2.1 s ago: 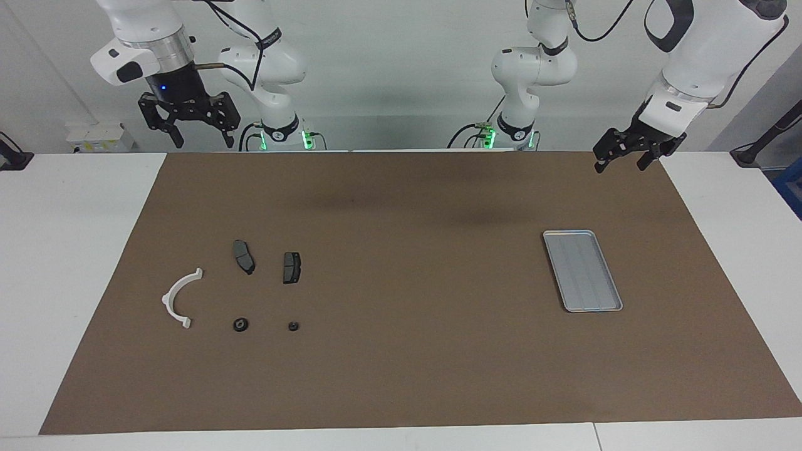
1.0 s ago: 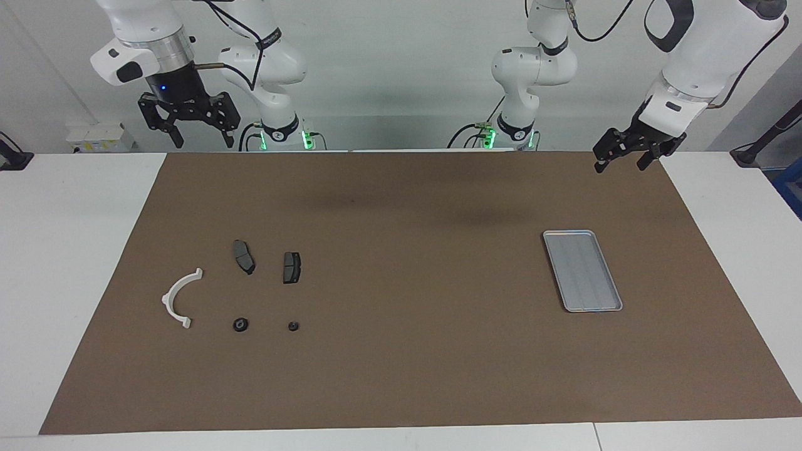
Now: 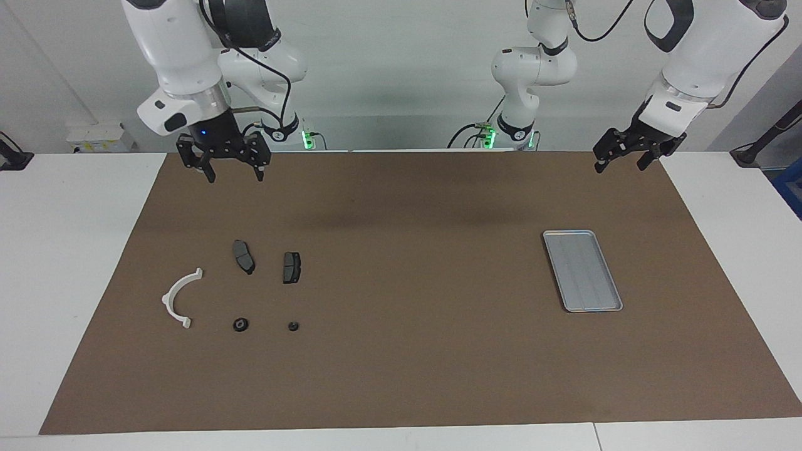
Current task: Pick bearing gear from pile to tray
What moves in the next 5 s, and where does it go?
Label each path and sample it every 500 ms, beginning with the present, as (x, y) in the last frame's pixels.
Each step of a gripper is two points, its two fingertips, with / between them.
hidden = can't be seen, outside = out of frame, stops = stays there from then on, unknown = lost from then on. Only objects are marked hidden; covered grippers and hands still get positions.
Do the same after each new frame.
small black bearing gear: (293, 326) (293, 326) (293, 326) (293, 326) (293, 326) (293, 326) (293, 326) (293, 323) (300, 279) (370, 214) (426, 210)
robot's right gripper: (215, 180)/(259, 178) (252, 251)/(291, 253) (265, 293)/(302, 297) (271, 318)/(307, 321) (271, 323)/(308, 326) (274, 323)/(306, 326) (284, 325)/(301, 326) (287, 325)/(297, 326) (292, 280)/(302, 280) (369, 204)/(379, 206) (427, 203)/(436, 205)

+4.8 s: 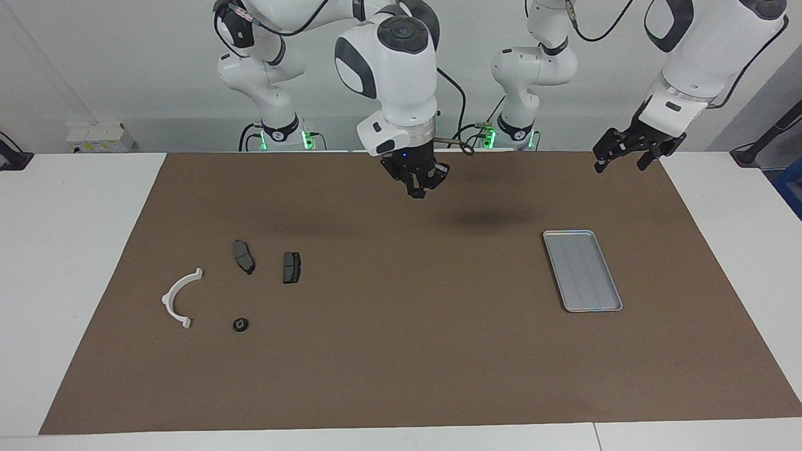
small black bearing gear: (417, 194) (436, 228) (448, 254) (447, 261) (446, 263) (446, 263) (446, 263) (446, 263) hidden hidden (446, 263)
robot's left gripper: (601, 169)/(641, 166) (601, 169)/(641, 166) (601, 169)/(641, 166) (601, 169)/(641, 166) (601, 169)/(641, 166) (595, 168)/(635, 165) (543, 198)/(575, 186) (484, 240)/(509, 223) (455, 273)/(476, 253) (438, 272)/(459, 253) (440, 274)/(457, 259)
robot's right gripper: (410, 193)/(420, 195) (430, 226)/(439, 229) (444, 256)/(452, 259) (444, 263)/(453, 265) (425, 257)/(453, 268) (353, 245)/(393, 252) (227, 270)/(274, 265) (208, 299)/(251, 294) (212, 319)/(252, 313) (219, 328)/(258, 324) (221, 325)/(259, 321)

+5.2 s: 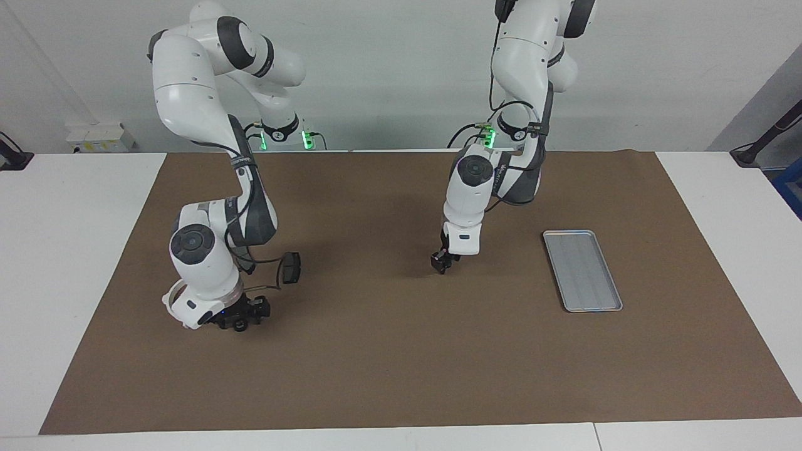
small black bearing gear: (446, 263) (446, 263) (457, 260) (495, 255) (571, 253) (589, 259) (575, 253) stops
large black bearing gear: (241, 324) (235, 326) (233, 314) (233, 273) (288, 214) (380, 189) (427, 208) (432, 235) (437, 252) stops
robot's left gripper: (442, 273)/(455, 261) (447, 269)/(452, 265) (453, 261)/(459, 256) (499, 258)/(506, 253) (578, 255)/(587, 253) (587, 262)/(595, 261) (576, 256)/(584, 255) (573, 252)/(580, 250) (570, 253)/(578, 251) (564, 255)/(590, 250) (540, 262)/(560, 255)
robot's right gripper: (224, 325)/(257, 322) (228, 326)/(244, 324) (225, 322)/(240, 321) (225, 270)/(241, 269) (284, 210)/(301, 211) (377, 185)/(392, 189) (420, 207)/(432, 212) (427, 235)/(439, 240) (433, 252)/(444, 257) (426, 251)/(445, 259) (397, 251)/(430, 266)

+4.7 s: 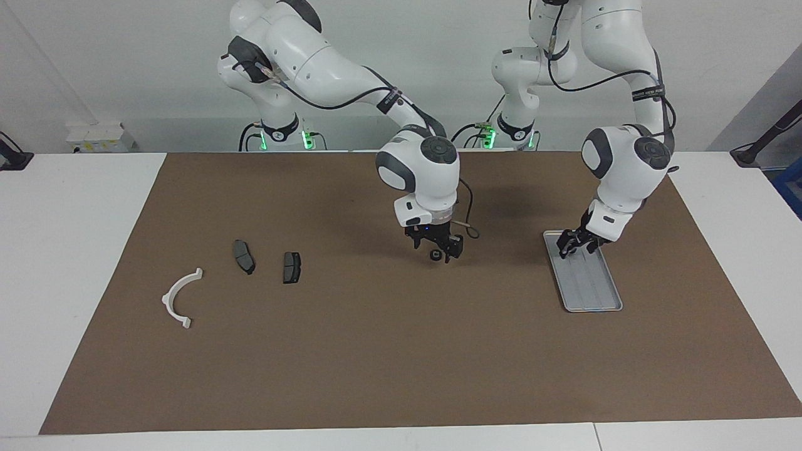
large black bearing gear: (436, 254) (436, 254) (436, 254) (434, 254) (432, 255) (441, 257) (492, 266) (576, 274) (583, 278) stops
robot's left gripper: (564, 257)/(590, 251) (507, 262)/(527, 254) (439, 270)/(458, 258) (429, 267)/(448, 256) (425, 263)/(444, 252) (430, 261)/(440, 255) (497, 271)/(507, 265) (579, 278)/(590, 274) stops
robot's right gripper: (418, 249)/(446, 262) (385, 249)/(419, 262) (343, 252)/(380, 261) (290, 251)/(331, 254) (222, 225)/(268, 222) (181, 187)/(229, 184) (176, 157)/(225, 156) (164, 158)/(211, 156) (166, 162)/(213, 161) stops

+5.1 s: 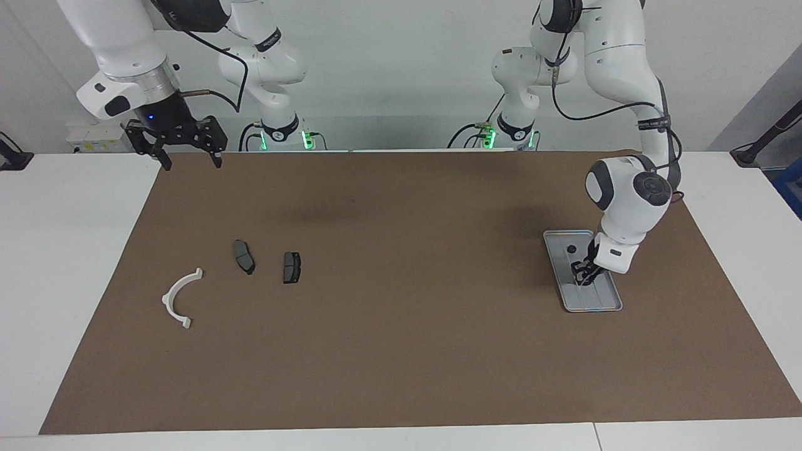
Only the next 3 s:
robot's left gripper: (581, 282)/(592, 279) (581, 282)/(591, 279) (575, 284)/(600, 275) (593, 251)/(625, 240) (599, 193)/(632, 183) (605, 177)/(638, 167) (614, 181)/(647, 171)

